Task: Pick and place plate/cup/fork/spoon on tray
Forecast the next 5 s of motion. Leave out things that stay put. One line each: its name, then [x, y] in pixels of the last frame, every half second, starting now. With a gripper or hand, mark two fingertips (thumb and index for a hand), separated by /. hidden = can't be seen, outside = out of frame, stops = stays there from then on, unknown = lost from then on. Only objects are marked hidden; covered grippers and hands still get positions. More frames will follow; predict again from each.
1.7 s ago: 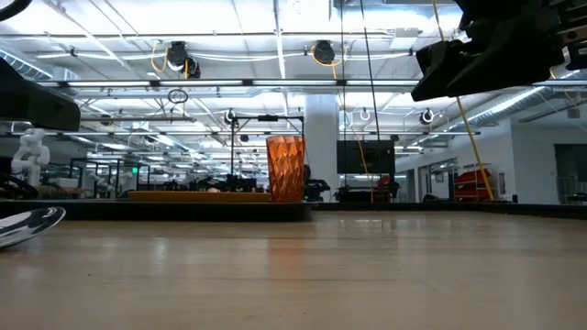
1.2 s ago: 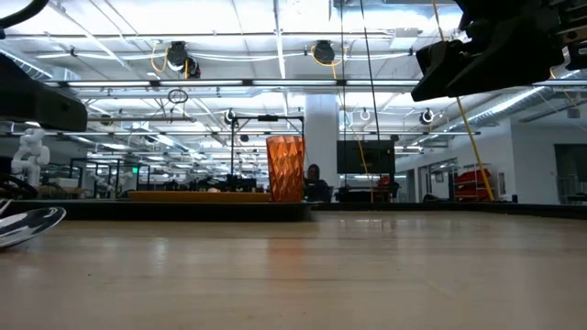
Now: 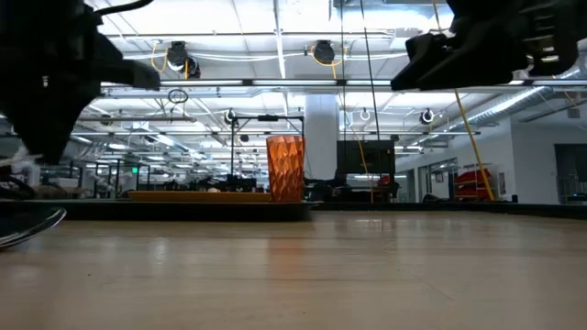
metal fork with orange handle: [13, 162] [46, 168] [79, 173] [113, 179] [118, 185] [123, 192] [129, 197] [136, 197] hidden hidden hidden
flat orange plate: [199, 197] [199, 197] [199, 197] [199, 197] [201, 197] [202, 197] [205, 197] [210, 197] stops
robot's left gripper: [43, 159]/[49, 160] [105, 124]/[108, 124] [127, 131]/[130, 132] [130, 168]/[133, 169] [125, 192]/[127, 193] [128, 204]/[130, 204] [129, 204]/[131, 204] [136, 203]/[139, 204] [134, 205]/[136, 205] [131, 210]/[135, 211] [131, 203]/[143, 205]
robot's right gripper: [425, 87]/[400, 88] [396, 97]/[379, 92] [368, 94]/[360, 85] [366, 103]/[360, 94] stops

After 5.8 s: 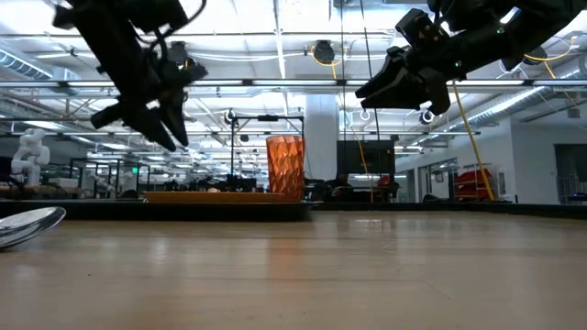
metal spoon with wooden handle: [26, 227] [26, 227] [26, 227] [26, 227] [26, 227] [26, 227] [26, 227] [27, 227] [30, 228] [57, 199] [78, 126]
robot's left gripper: [176, 150]/[187, 145] [168, 118]/[181, 106] [141, 75]/[162, 61] outside outside outside outside outside outside [47, 201]/[54, 201] [110, 126]/[114, 126]
robot's right gripper: [366, 102]/[360, 94] [368, 106]/[362, 99] [371, 110]/[365, 104] [376, 111]/[368, 105] [381, 109]/[371, 104] [381, 108]/[371, 104] [382, 111]/[372, 106] [385, 114]/[374, 109] [384, 114]/[374, 109] [384, 114]/[373, 108] [372, 99]/[363, 92]

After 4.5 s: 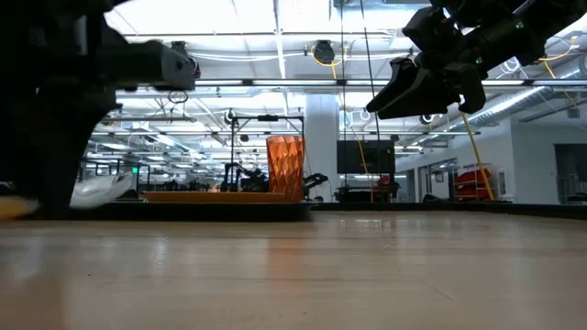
metal spoon with wooden handle: [57, 199] [78, 126] [124, 107] [125, 126] [107, 170] [106, 194] [107, 199] [105, 199] [103, 200] [106, 201] [108, 202]
robot's left gripper: [47, 201]/[54, 201] [110, 126]/[114, 126] [151, 93]/[154, 94] [133, 117]/[135, 118] [121, 167]/[123, 168] [112, 198]/[115, 198] [113, 199]/[115, 200] [111, 198]/[115, 199] [110, 204]/[115, 205] [116, 202]/[121, 203] [119, 208]/[125, 208]
robot's right gripper: [384, 114]/[373, 108] [372, 99]/[363, 92] [365, 96]/[359, 89] [365, 98]/[360, 91] [363, 98]/[359, 90] [364, 102]/[360, 94] stops

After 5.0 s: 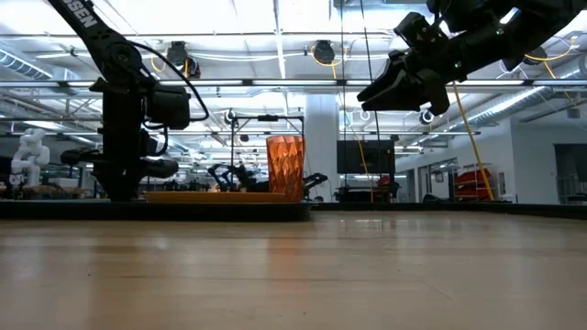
hand on the left: outside outside outside outside outside [540, 182]/[538, 187] outside [369, 186]/[368, 192] outside outside outside
robot's left gripper: [119, 208]/[125, 208] [104, 210]/[110, 211] [101, 209]/[107, 210] [120, 196]/[125, 197] [205, 106]/[205, 106] [215, 77]/[215, 77] [208, 98]/[208, 98] [204, 90]/[205, 90] [198, 57]/[198, 57] [192, 56]/[192, 55] [187, 52]/[187, 52]
robot's right gripper: [366, 105]/[361, 97] [366, 105]/[361, 97] [366, 105]/[361, 97] [366, 104]/[361, 97] [385, 77]/[382, 78] [407, 87]/[407, 88] [424, 119]/[424, 119] [450, 113]/[450, 113] [459, 103]/[459, 103] [466, 82]/[466, 82] [477, 78]/[477, 78]

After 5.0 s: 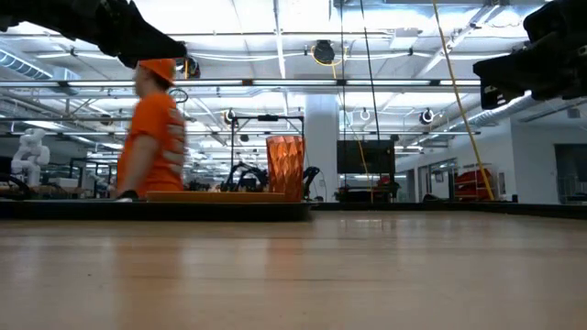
robot's left gripper: [187, 52]/[187, 52] [175, 38]/[175, 38] [157, 66]/[157, 66] [138, 86]/[138, 86] [126, 71]/[125, 71] [129, 93]/[129, 93] [142, 106]/[141, 105] [151, 110]/[150, 110] [143, 86]/[143, 86] [140, 78]/[140, 78] [143, 82]/[141, 81]
robot's right gripper: [477, 78]/[477, 78] [474, 82]/[474, 82] [468, 62]/[468, 62] [468, 54]/[468, 54] stops

